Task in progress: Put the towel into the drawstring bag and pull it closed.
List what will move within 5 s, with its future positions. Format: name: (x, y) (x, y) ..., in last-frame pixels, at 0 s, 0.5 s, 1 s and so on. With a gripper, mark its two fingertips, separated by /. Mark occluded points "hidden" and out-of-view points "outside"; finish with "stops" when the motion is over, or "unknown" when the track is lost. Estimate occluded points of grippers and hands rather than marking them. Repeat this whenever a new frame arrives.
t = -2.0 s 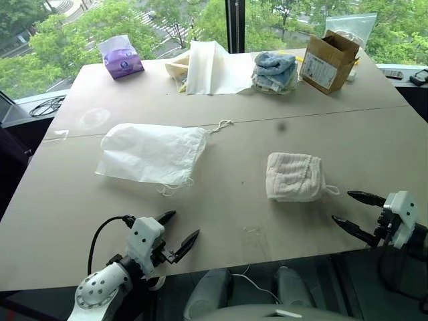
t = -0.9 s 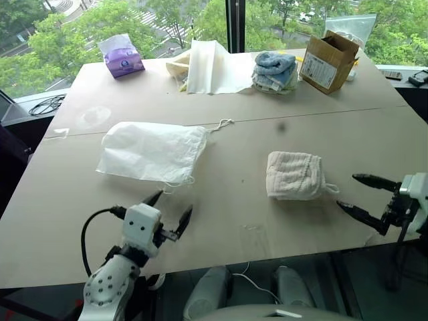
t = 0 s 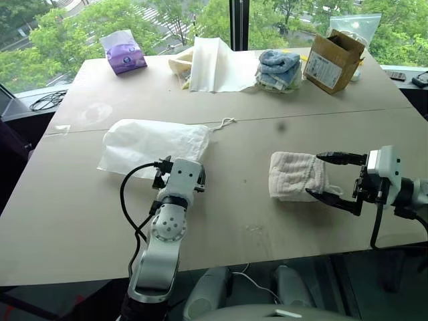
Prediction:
white drawstring bag: (154, 150) (152, 146) (164, 125) (184, 116) (211, 109) (217, 112) (213, 121) (212, 121) (211, 118) stops
folded beige towel: (297, 177) (297, 177) (297, 177) (286, 175) (265, 184) (269, 164) (276, 173) (276, 170) stops
left gripper: (170, 156)/(203, 166) (175, 157)/(180, 159) (171, 131)/(177, 132) (183, 124)/(189, 124) (202, 114)/(208, 116) (209, 124)/(215, 127) (199, 128)/(215, 142) (211, 124)/(224, 145) (215, 132)/(222, 146) (213, 132)/(220, 151) (208, 124)/(216, 142)
right gripper: (316, 156)/(306, 189) (318, 157)/(305, 187) (324, 162)/(302, 171) (292, 171)/(286, 170) (270, 183)/(267, 180) (275, 164)/(272, 161) (282, 175)/(280, 173) (282, 172)/(280, 169) stops

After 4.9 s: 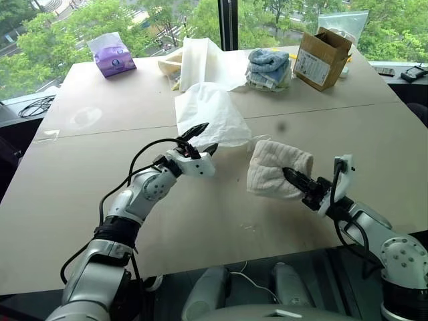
white drawstring bag: (211, 118) (211, 114) (215, 105) (232, 106) (228, 107) (219, 108) (218, 118) (233, 116) (239, 123) (243, 126) (245, 126)
folded beige towel: (279, 170) (277, 170) (264, 165) (252, 136) (245, 128) (239, 127) (231, 124) (239, 120) (243, 126) (247, 129) (249, 129)
left gripper: (209, 123)/(218, 144) (208, 128)/(210, 136) (211, 109)/(213, 112) (223, 99)/(225, 102) (232, 103)/(234, 106) (240, 110)/(242, 112) (246, 114)/(248, 116) (255, 120)/(257, 122) (247, 118)/(249, 120) stops
right gripper: (285, 171)/(282, 168) (283, 172)/(280, 169) (271, 166)/(268, 163) (260, 139)/(257, 135) (251, 131)/(249, 128) (244, 129)/(241, 126) (236, 128)/(233, 125) (243, 128)/(237, 127) (253, 139)/(239, 138) (294, 151)/(276, 159) (298, 142)/(286, 146)

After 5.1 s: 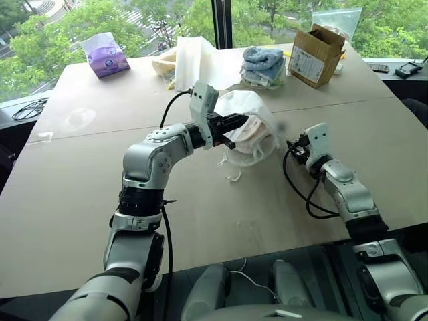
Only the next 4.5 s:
white drawstring bag: (245, 126) (243, 128) (242, 130) (242, 130) (244, 127) (251, 110) (239, 111) (229, 117) (231, 122) (231, 124)
folded beige towel: (249, 128) (247, 132) (246, 136) (246, 136) (247, 133) (253, 114) hidden hidden hidden hidden
left gripper: (247, 116)/(249, 118) (230, 108)/(236, 113) (206, 117)/(218, 128) (217, 159)/(226, 170) (218, 157)/(220, 162) (182, 127)/(185, 129) (108, 115)/(111, 115) (66, 120)/(70, 120) (170, 128)/(183, 130) (175, 166)/(193, 185)
right gripper: (297, 139)/(287, 141) (293, 131)/(289, 132) (289, 133)/(286, 135) (290, 132)/(287, 133) (300, 128)/(297, 129) (345, 122)/(342, 124) (344, 124)/(341, 126) (347, 126)/(344, 128) (306, 141)/(285, 147) (318, 170)/(301, 187)

